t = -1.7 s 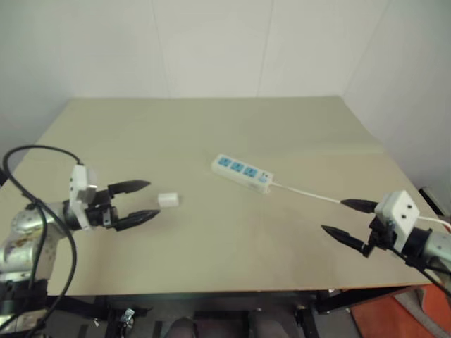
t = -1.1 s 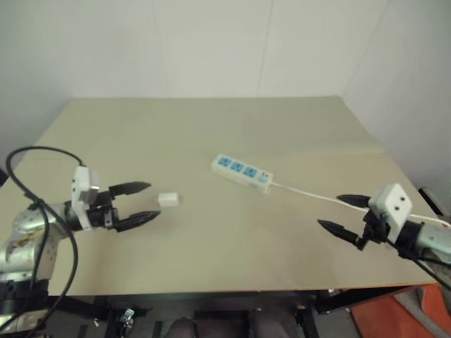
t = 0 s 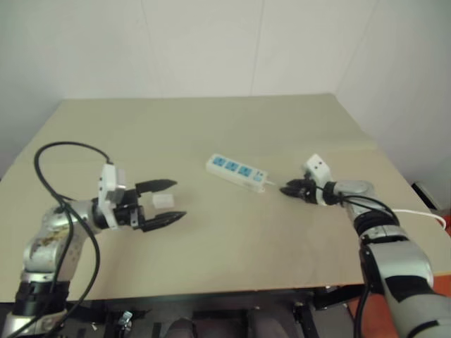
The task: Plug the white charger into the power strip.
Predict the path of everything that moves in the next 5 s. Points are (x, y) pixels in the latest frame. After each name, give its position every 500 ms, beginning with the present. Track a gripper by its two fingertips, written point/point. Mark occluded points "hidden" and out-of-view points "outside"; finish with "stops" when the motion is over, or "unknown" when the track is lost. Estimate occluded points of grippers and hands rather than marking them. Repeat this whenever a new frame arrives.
white power strip with blue sockets: (237, 173) (237, 184) (238, 196) (240, 196) (241, 196) (242, 196) (242, 196) (237, 201) (226, 210) (216, 218) (216, 217)
left gripper: (178, 182)/(187, 213) (181, 181)/(190, 211) (185, 180)/(192, 209) (186, 180)/(195, 209) (187, 180)/(195, 208) (186, 180)/(195, 208) (186, 180)/(195, 208) (182, 172)/(195, 200) (173, 173)/(188, 196) (161, 180)/(176, 199) (158, 188)/(170, 206)
right gripper: (285, 184)/(279, 189) (287, 200)/(282, 205) (288, 215)/(285, 220) (289, 199)/(275, 220) (271, 194)/(254, 213) (268, 196)/(250, 213) (266, 198)/(247, 215) (263, 202)/(247, 221) (254, 207)/(242, 229) (243, 211)/(235, 236) (243, 211)/(234, 236)

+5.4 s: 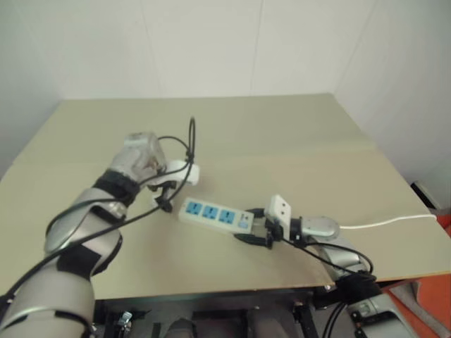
white power strip with blue sockets: (216, 217) (216, 217) (216, 218) (216, 219) (216, 220) (215, 223) (215, 227) (215, 230) stops
white charger: (162, 201) (162, 201) (181, 203) (205, 206) (225, 210) (226, 213) (226, 216) (227, 220) (227, 224) stops
left gripper: (161, 194)/(171, 212) (161, 197)/(169, 207) (183, 196)/(188, 206) (209, 194)/(213, 205) (232, 195)/(233, 207) (233, 199)/(233, 211) (233, 203)/(233, 215) (234, 207)/(233, 219) (235, 212)/(234, 223) (233, 213)/(233, 225) (234, 216)/(233, 229)
right gripper: (242, 211)/(233, 235) (242, 211)/(233, 235) (243, 211)/(234, 236) (243, 212)/(235, 237) (244, 212)/(236, 238) (244, 214)/(236, 241) (243, 216)/(236, 243) (243, 218)/(236, 245) stops

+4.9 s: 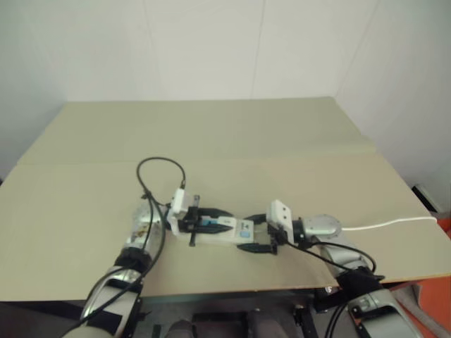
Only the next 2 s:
left gripper: (234, 215)/(233, 228) (233, 217)/(232, 233) (230, 210)/(228, 241) (196, 205)/(196, 238) (163, 200)/(163, 235)
right gripper: (243, 219)/(236, 246) (242, 220)/(236, 248) (242, 220)/(236, 248) (269, 217)/(267, 248) (296, 213)/(298, 247)

